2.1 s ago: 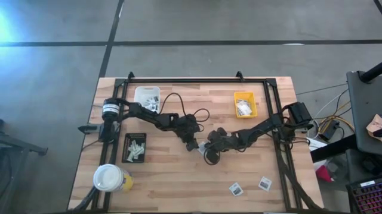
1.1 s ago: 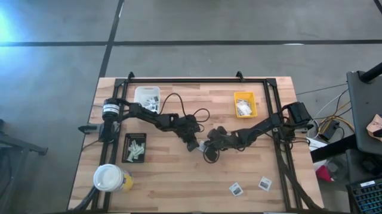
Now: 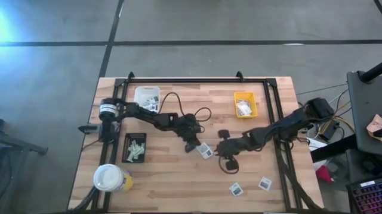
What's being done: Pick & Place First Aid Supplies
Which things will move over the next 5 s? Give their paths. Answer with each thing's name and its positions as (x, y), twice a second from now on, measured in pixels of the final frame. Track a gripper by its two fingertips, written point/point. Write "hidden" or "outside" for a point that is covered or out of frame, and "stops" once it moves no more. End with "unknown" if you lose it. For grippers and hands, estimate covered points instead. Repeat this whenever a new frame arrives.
white square packet: (202, 148) (203, 148) (203, 147) (203, 147) (203, 147) (203, 147) (205, 145) (213, 140) (221, 136) (222, 130) (221, 128)
robot's right gripper: (215, 154)/(214, 152) (211, 156)/(211, 154) (210, 153)/(209, 149) (208, 150)/(206, 145) (205, 147)/(204, 145) (205, 146)/(205, 146) (205, 145)/(205, 145) (212, 141)/(212, 141) (223, 138)/(223, 138) (228, 121)/(228, 121) (226, 130)/(226, 130)

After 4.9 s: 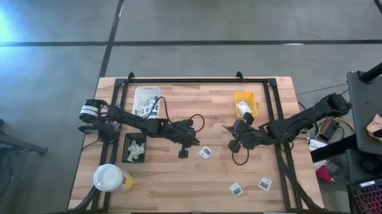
white square packet: (222, 125) (211, 139) (208, 141) (206, 142) (205, 143) (205, 143) (204, 142) (194, 139) hidden hidden hidden
robot's left gripper: (200, 143)/(199, 144) (203, 140)/(203, 145) (203, 140)/(203, 145) (204, 140)/(203, 145) (205, 140)/(204, 145) (205, 142)/(205, 143) (204, 142)/(204, 143) (196, 139)/(196, 139) (175, 126)/(175, 126) (160, 104)/(160, 104) (155, 97)/(155, 97)
robot's right gripper: (227, 127)/(227, 127) (217, 140)/(217, 140) (213, 143)/(213, 143) (209, 144)/(209, 144) (207, 144)/(207, 143) (207, 144)/(207, 144) (207, 145)/(207, 143) (214, 143)/(215, 138) (218, 141)/(219, 138) stops

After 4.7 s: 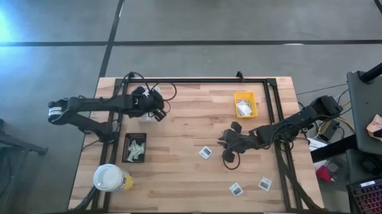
robot's left gripper: (157, 101)/(157, 101) (152, 93)/(152, 93) (141, 83)/(141, 83) (143, 90)/(143, 90) (147, 100)/(147, 100) (148, 105)/(148, 105) (150, 97)/(152, 99) (167, 107)/(168, 109) (182, 130)/(182, 132) (195, 143)/(195, 143) (202, 152)/(202, 152)
robot's right gripper: (218, 142)/(219, 140) (219, 129)/(220, 127) (232, 102)/(234, 100) (241, 88)/(243, 86) (231, 95)/(232, 93) (221, 115)/(222, 113) (223, 134)/(223, 131) (222, 143)/(222, 140) (219, 146)/(218, 144) (215, 148)/(214, 145) (213, 148)/(213, 146)

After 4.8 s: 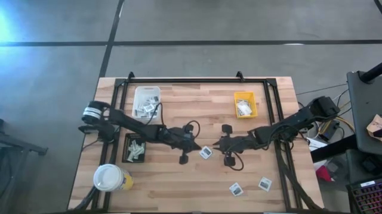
robot's right gripper: (213, 148)/(213, 145) (212, 148)/(212, 145) (213, 148)/(212, 145) (215, 149)/(215, 146) (218, 155)/(215, 151) (212, 154)/(210, 151) (211, 152)/(208, 149) (209, 149)/(207, 147) (211, 147)/(209, 145) (207, 146)/(205, 145) (206, 148)/(206, 148)

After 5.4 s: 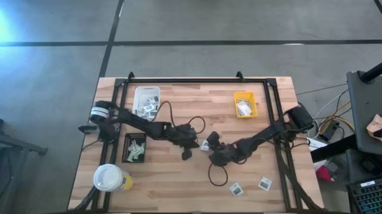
white square packet: (206, 146) (210, 141) (210, 145) (209, 146) (207, 145) (202, 141) (194, 135) hidden hidden hidden hidden
robot's left gripper: (199, 147)/(199, 147) (199, 147)/(199, 147) (202, 145)/(201, 148) (203, 143)/(202, 148) (204, 144)/(203, 147) (203, 144)/(203, 144) (192, 133)/(192, 133) (171, 113)/(171, 113) (150, 103)/(150, 103) (146, 111)/(146, 111) (145, 109)/(146, 109)

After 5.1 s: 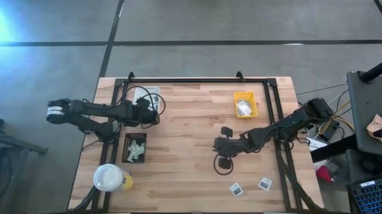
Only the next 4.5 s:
white square packet: (265, 184) (265, 184) (265, 184) (265, 184) hidden hidden hidden (244, 168) (235, 158) hidden
robot's left gripper: (145, 108)/(146, 109) (146, 103)/(149, 104) (160, 105)/(163, 107) (176, 117)/(177, 120) (176, 120)/(178, 122) (176, 119)/(178, 122) (176, 119)/(178, 122) (176, 120)/(177, 123) (176, 120)/(178, 123) (180, 127)/(181, 130)
robot's right gripper: (213, 150)/(213, 147) (221, 153)/(221, 152) (234, 157)/(234, 156) (246, 174)/(247, 172) (256, 181)/(256, 180) (266, 187)/(266, 186) (261, 182)/(262, 181) (245, 169)/(246, 168) (234, 154)/(234, 153) (222, 148)/(223, 147)

